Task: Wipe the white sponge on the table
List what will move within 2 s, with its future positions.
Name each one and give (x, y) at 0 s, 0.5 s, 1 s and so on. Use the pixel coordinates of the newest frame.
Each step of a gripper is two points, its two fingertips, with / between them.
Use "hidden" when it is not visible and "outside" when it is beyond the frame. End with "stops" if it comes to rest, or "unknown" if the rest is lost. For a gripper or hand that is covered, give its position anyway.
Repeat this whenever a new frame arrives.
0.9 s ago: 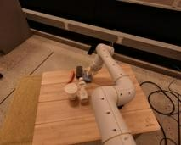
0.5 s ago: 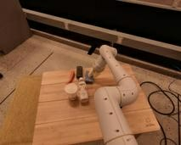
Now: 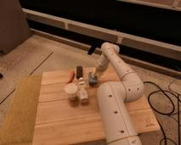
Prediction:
blue-gray sponge: (93, 79) (95, 83) (99, 84) (98, 79) (94, 75)
robot gripper: (93, 78)/(96, 79) (94, 81)/(97, 82) (98, 82)/(101, 82) (97, 78)/(100, 78) (93, 74)/(96, 74)

